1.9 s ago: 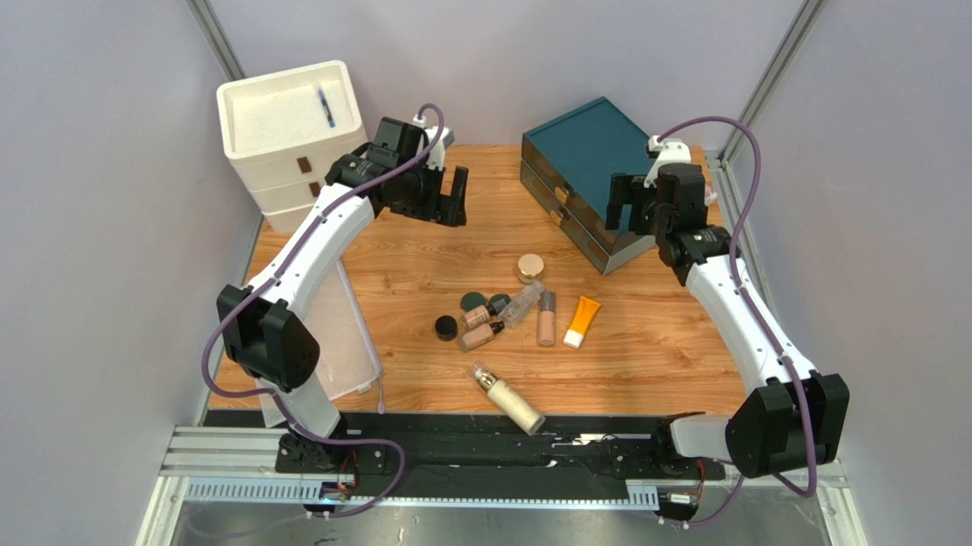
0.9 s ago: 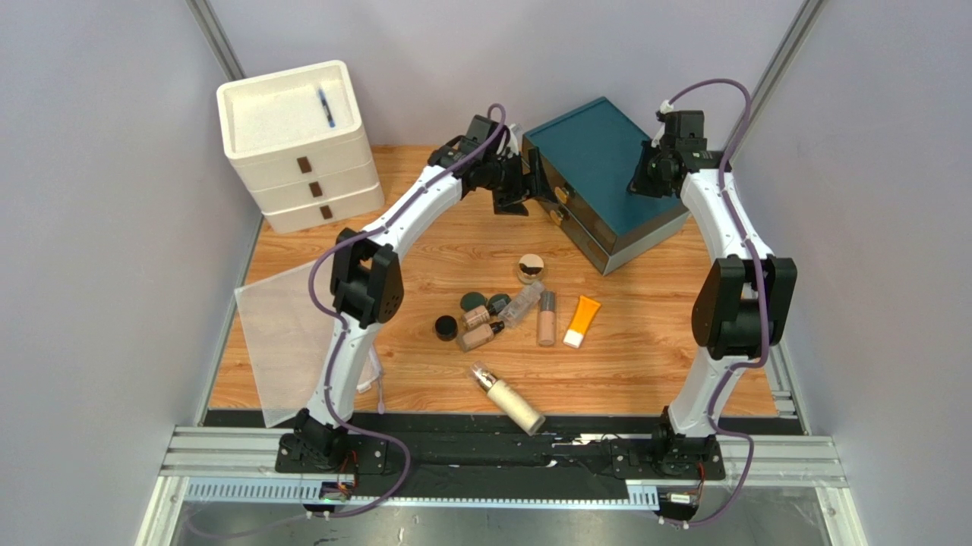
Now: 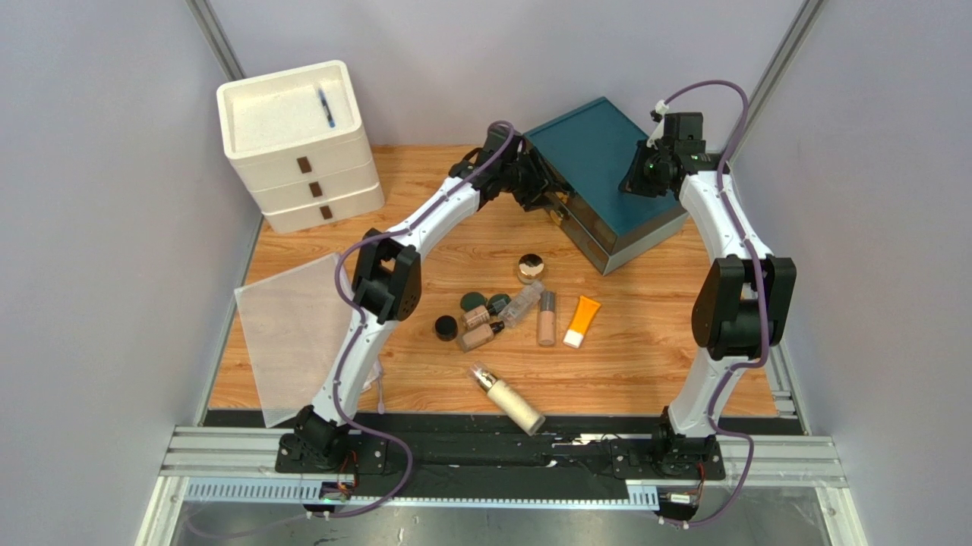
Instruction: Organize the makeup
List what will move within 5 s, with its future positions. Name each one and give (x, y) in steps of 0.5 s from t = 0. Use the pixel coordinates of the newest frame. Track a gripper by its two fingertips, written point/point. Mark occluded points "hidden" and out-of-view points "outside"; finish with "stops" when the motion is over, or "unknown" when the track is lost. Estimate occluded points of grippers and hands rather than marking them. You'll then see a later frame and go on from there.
left gripper: (556, 202)/(569, 190) (559, 199)/(567, 192) (522, 228)/(535, 219) (541, 208)/(555, 194) (546, 205)/(559, 190) (547, 205)/(560, 190) (550, 203)/(562, 188) (561, 189)/(574, 174) (552, 193)/(564, 177) stops

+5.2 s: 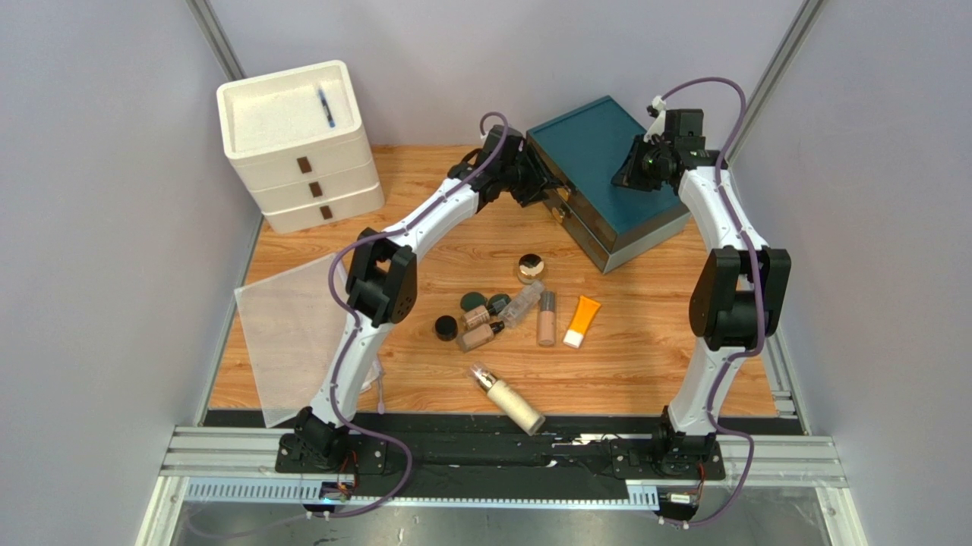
clear plastic drawer with gold handle: (579, 199) (579, 199) (579, 199) (576, 200) (563, 206) (548, 209) stops
left gripper: (551, 197)/(562, 185) (557, 203)/(569, 191) (559, 203)/(568, 193) (548, 207)/(557, 198) (523, 215)/(536, 204) (484, 220)/(499, 209) (477, 240)/(499, 233) (495, 307)/(512, 297) (490, 333)/(506, 326) (479, 328)/(497, 345) (480, 329)/(494, 342)

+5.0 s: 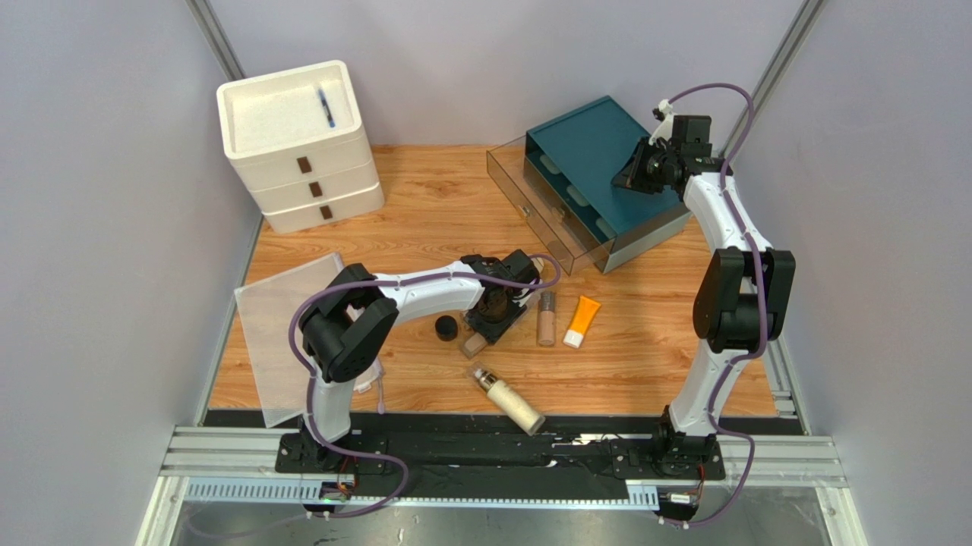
beige foundation bottle with black cap: (480, 340) (495, 299) (557, 224) (560, 212) (574, 231) stops
short beige foundation bottle: (478, 315) (478, 315) (478, 315) (478, 315) (478, 315) (478, 315) (478, 315) (478, 315) (477, 319) (478, 321) (507, 253)
left gripper: (480, 329)/(494, 341) (493, 293)/(507, 302) (553, 214)/(570, 218) (549, 200)/(568, 200) (563, 214)/(583, 213) (543, 223)/(569, 224) (491, 258)/(515, 264) (470, 294)/(493, 303) (469, 308)/(488, 321) (472, 312)/(488, 325) (503, 250)/(518, 256)

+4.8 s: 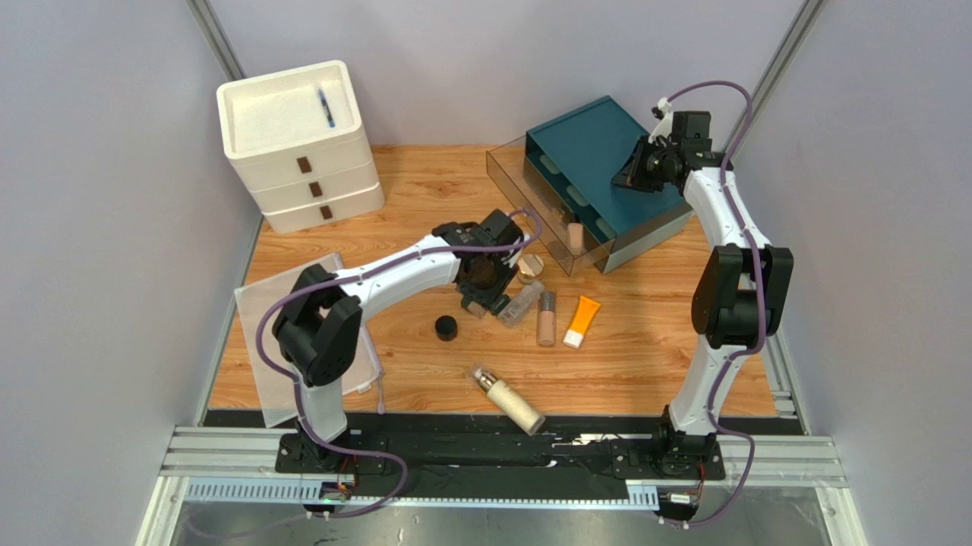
short beige foundation bottle: (481, 303) (535, 196) (555, 202) (565, 225) (565, 234) stops
clear plastic bottle: (521, 303) (521, 303) (521, 303) (521, 303) (521, 303) (521, 303) (517, 300) (512, 287) hidden (538, 165) (544, 170)
left gripper: (477, 296)/(492, 308) (532, 199)/(548, 196) (540, 192)/(562, 187) (542, 190)/(569, 184) (524, 253)/(546, 256) (508, 295)/(527, 305) (505, 301)/(520, 313) (500, 291)/(515, 301) (496, 219)/(513, 220) (519, 184)/(536, 178) (535, 182)/(554, 174)

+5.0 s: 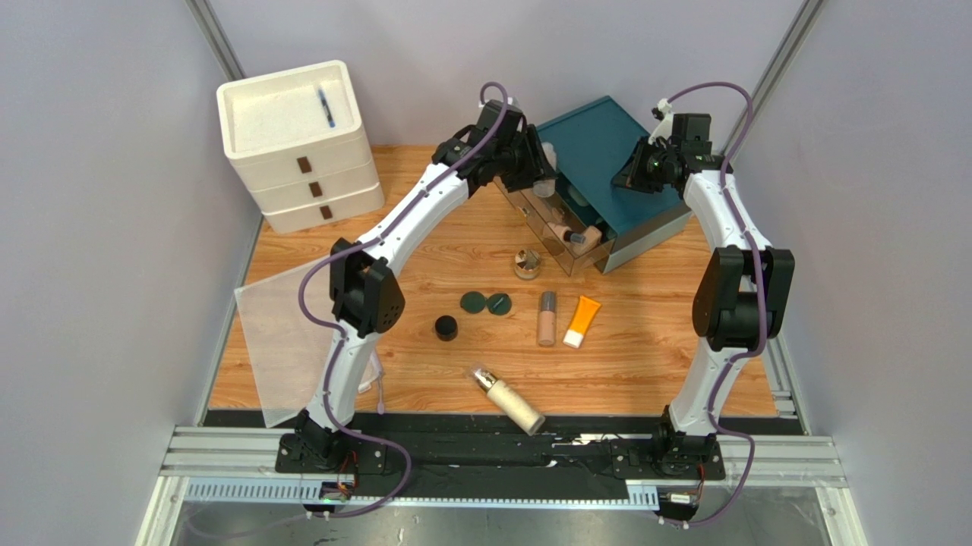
clear plastic bottle: (544, 170) (553, 191) (555, 209) stops
left gripper: (535, 182)/(554, 174) (528, 188)/(551, 182) (523, 215)/(545, 215) (523, 273)/(545, 278) (531, 313)/(551, 321) (537, 314)/(558, 320) (530, 300)/(550, 306) (523, 307)/(555, 315) (526, 316)/(564, 313) (531, 332)/(563, 324) (535, 341)/(557, 334)
right gripper: (612, 182)/(617, 185) (624, 189)/(630, 192) (650, 193)/(656, 196) (656, 191)/(662, 194) stops

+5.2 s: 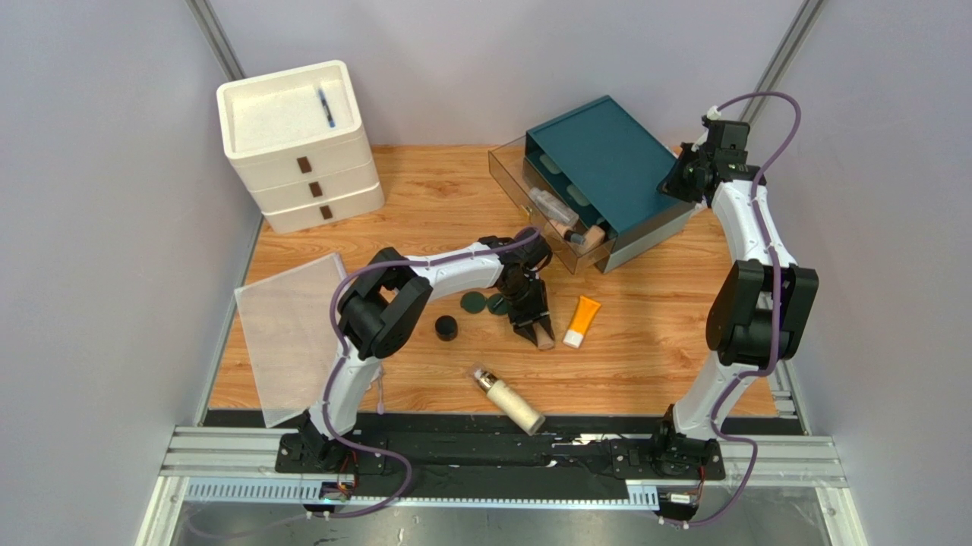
peach tube with grey cap: (538, 323) (528, 299) (526, 184) (528, 174) (530, 183) (535, 193) (536, 194) (536, 194) (536, 194) (536, 194) hidden
cream pump bottle: (510, 400) (510, 400) (510, 400) (510, 400) (510, 400) (510, 400) (510, 400) (510, 400) (514, 395) (535, 362) (562, 271)
left gripper: (536, 343)/(553, 337) (523, 320)/(542, 317) (525, 207)/(539, 197) (528, 188)/(542, 176) (522, 184)/(538, 158) (491, 225)/(523, 226) (489, 352)/(528, 321) (496, 399)/(539, 394) (502, 404)/(526, 392) (527, 376)/(538, 355) (552, 288)/(552, 264)

